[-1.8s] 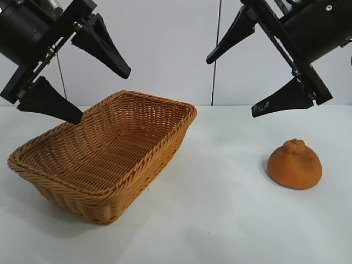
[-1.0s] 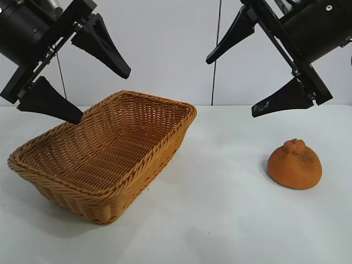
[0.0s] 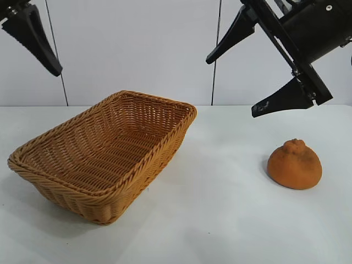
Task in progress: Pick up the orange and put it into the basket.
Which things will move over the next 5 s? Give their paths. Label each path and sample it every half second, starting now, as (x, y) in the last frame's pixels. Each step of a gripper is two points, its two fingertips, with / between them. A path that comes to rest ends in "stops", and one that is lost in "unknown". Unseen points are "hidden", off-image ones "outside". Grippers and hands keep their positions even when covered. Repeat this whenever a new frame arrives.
brown wicker basket: (102, 156) (102, 156) (102, 156) (102, 156) (110, 141) (119, 126) (125, 120) (133, 135) (140, 150) (143, 162) (143, 163)
robot's left gripper: (2, 119)/(46, 92) outside/(35, 124) (17, 181)/(60, 149) (28, 211)/(67, 182) (42, 208)/(62, 193) (55, 187)/(60, 183) (51, 141)/(56, 138) (65, 134)/(70, 133) (79, 155)/(83, 153) (79, 161)/(88, 158) (62, 151)/(92, 140)

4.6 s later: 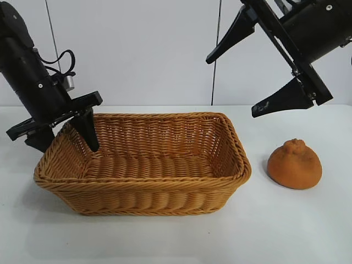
orange with knobby top: (294, 165) (294, 165) (294, 165) (294, 165) (294, 165) (294, 165) (294, 165) (294, 165) (294, 165) (295, 166) (300, 158)
robot's left gripper: (73, 165)/(94, 157) (54, 133)/(85, 124) outside/(12, 108) outside outside stops
robot's right gripper: (216, 80)/(244, 112) (216, 80)/(244, 112) (216, 81)/(244, 112) (217, 82)/(246, 113) (217, 83)/(246, 113) (217, 83)/(246, 113) (218, 55)/(246, 84) (274, 70)/(313, 80) (278, 116)/(314, 122) (279, 165)/(315, 169) (307, 169)/(309, 170)

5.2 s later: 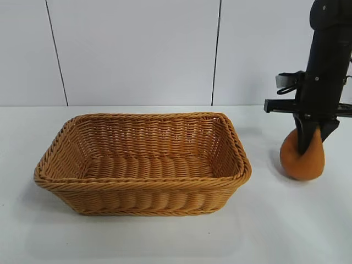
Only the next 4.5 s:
orange with knobby top: (302, 155) (307, 72) (224, 72) (170, 110) (159, 155) (162, 164) stops
robot's right gripper: (306, 157)/(308, 157) (308, 75)/(311, 76) (222, 78)/(225, 78) (162, 127)/(164, 127) (152, 157)/(171, 155) (157, 136)/(193, 134) (240, 82)/(275, 84) (330, 82)/outside outside outside

